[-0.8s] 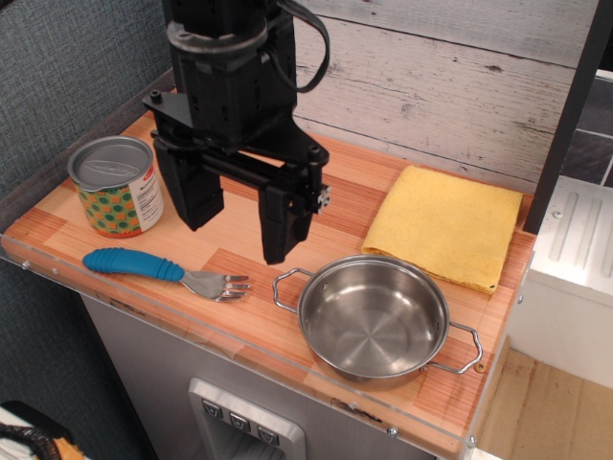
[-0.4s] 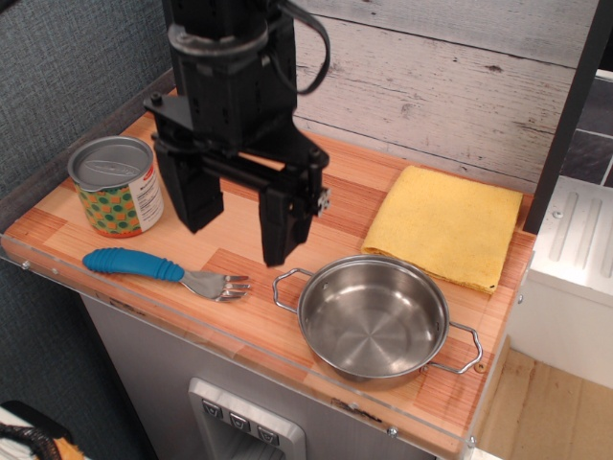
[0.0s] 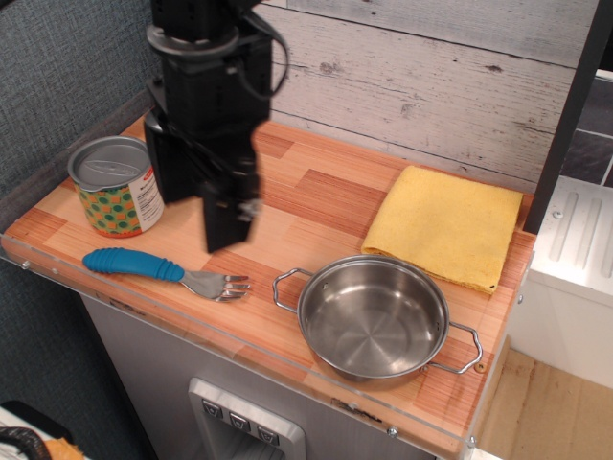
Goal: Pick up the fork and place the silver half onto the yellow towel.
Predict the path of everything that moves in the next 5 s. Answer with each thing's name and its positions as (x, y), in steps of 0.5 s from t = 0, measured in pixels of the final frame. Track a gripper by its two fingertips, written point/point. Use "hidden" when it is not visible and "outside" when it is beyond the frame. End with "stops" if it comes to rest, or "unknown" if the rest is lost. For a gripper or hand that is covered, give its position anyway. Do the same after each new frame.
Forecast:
blue-handled fork: (166, 271) (166, 271) (166, 271) (166, 271) (166, 271) (164, 268) (177, 237) (249, 186) (328, 172) (352, 184) (357, 195)
black robot gripper: (222, 246)/(178, 197) (171, 222)/(181, 177) (157, 242)/(178, 199) (152, 273)/(175, 230) (152, 296)/(176, 253) (155, 287)/(170, 260) (171, 253)/(181, 235) (244, 203)/(252, 184) (324, 189)/(331, 170) (347, 202)/(355, 182) (351, 214)/(359, 194)

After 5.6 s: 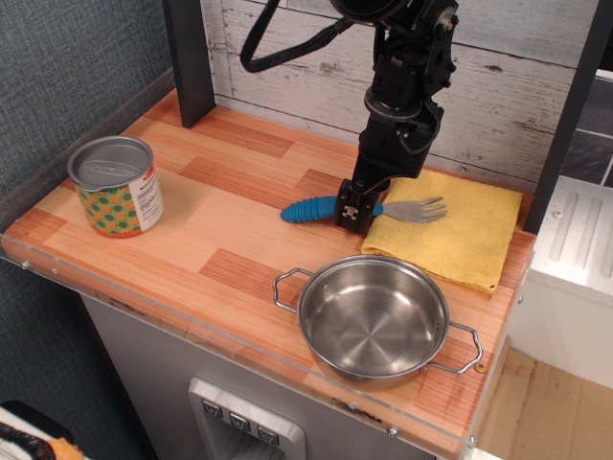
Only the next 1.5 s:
black robot gripper: (355, 229)/(364, 208) (322, 207)/(316, 183) (288, 185)/(268, 158) (254, 163)/(220, 133)

